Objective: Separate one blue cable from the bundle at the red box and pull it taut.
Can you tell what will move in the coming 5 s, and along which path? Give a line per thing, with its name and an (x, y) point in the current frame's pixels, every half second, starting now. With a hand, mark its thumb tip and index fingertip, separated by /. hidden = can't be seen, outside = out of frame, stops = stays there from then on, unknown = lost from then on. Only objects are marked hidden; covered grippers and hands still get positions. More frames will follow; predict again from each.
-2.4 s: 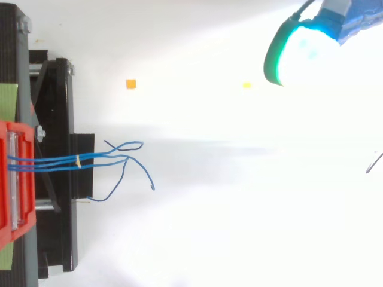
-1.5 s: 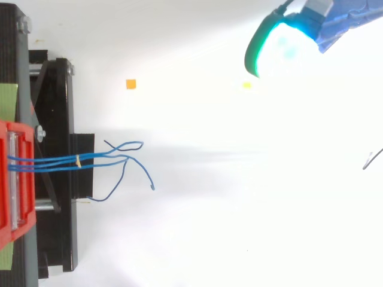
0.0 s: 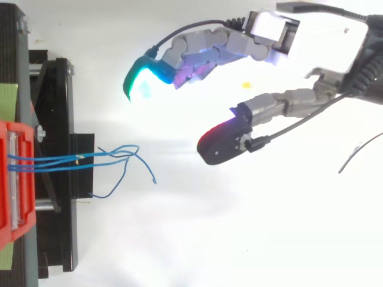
blue cable with curved end: (89, 157) (89, 157) (89, 157) (89, 157) (89, 157) (89, 157) (91, 163) (94, 167) (97, 169) (99, 171) (98, 174)
blue cable with looped end: (92, 155) (92, 155) (92, 155) (92, 155) (92, 155) (92, 155) (93, 163) (94, 170) (95, 172) (95, 175) (94, 181)
blue cable with hooked end: (90, 167) (90, 167) (90, 167) (90, 167) (90, 167) (90, 167) (90, 172) (90, 176) (92, 178) (92, 181) (91, 188)
robot hand with glowing fingertips: (196, 149)/(138, 104) (159, 154)/(107, 118) (144, 163)/(94, 131) (138, 173)/(86, 143) (122, 176)/(73, 154) (119, 181)/(73, 162) (119, 193)/(83, 173) (118, 201)/(91, 182) (115, 194)/(96, 185) (113, 189)/(100, 188) (118, 198)/(105, 191)

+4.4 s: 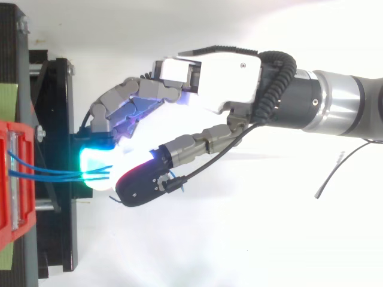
blue cable with curved end: (99, 170) (98, 173) (98, 176) (100, 176) (102, 176) (100, 177) (99, 178) (100, 178) (99, 179) (99, 179) (102, 183)
blue cable with looped end: (95, 174) (94, 180) (93, 186) (93, 191) (93, 194) (92, 194) (92, 195) (92, 196) (92, 196) (92, 194) (93, 192)
blue cable with hooked end: (92, 180) (91, 186) (90, 192) (89, 195) (87, 198) (87, 197) (86, 197) (86, 198) (86, 198) (86, 195) (86, 194)
robot hand with glowing fingertips: (112, 188)/(99, 188) (117, 196)/(104, 190) (122, 204)/(109, 193) (124, 204)/(113, 194) (121, 194)/(114, 196) (116, 195)/(108, 195) (114, 194)/(104, 195) (114, 194)/(104, 196) (113, 197)/(105, 197) (116, 196)/(109, 194) (128, 198)/(121, 193)

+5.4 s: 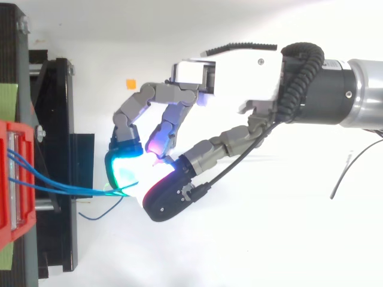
blue cable with curved end: (104, 189) (110, 187) (123, 178) (130, 171) stops
blue cable with looped end: (93, 191) (94, 187) (95, 173) (95, 165) stops
robot hand with glowing fingertips: (141, 202)/(134, 194) (155, 197)/(147, 192) (178, 183)/(169, 182) (178, 167)/(169, 175) (179, 166)/(171, 174) (180, 165)/(172, 173) (180, 165)/(172, 173) (180, 166)/(172, 173) (180, 168)/(172, 173) (181, 169)/(172, 173) (182, 170)/(172, 173)

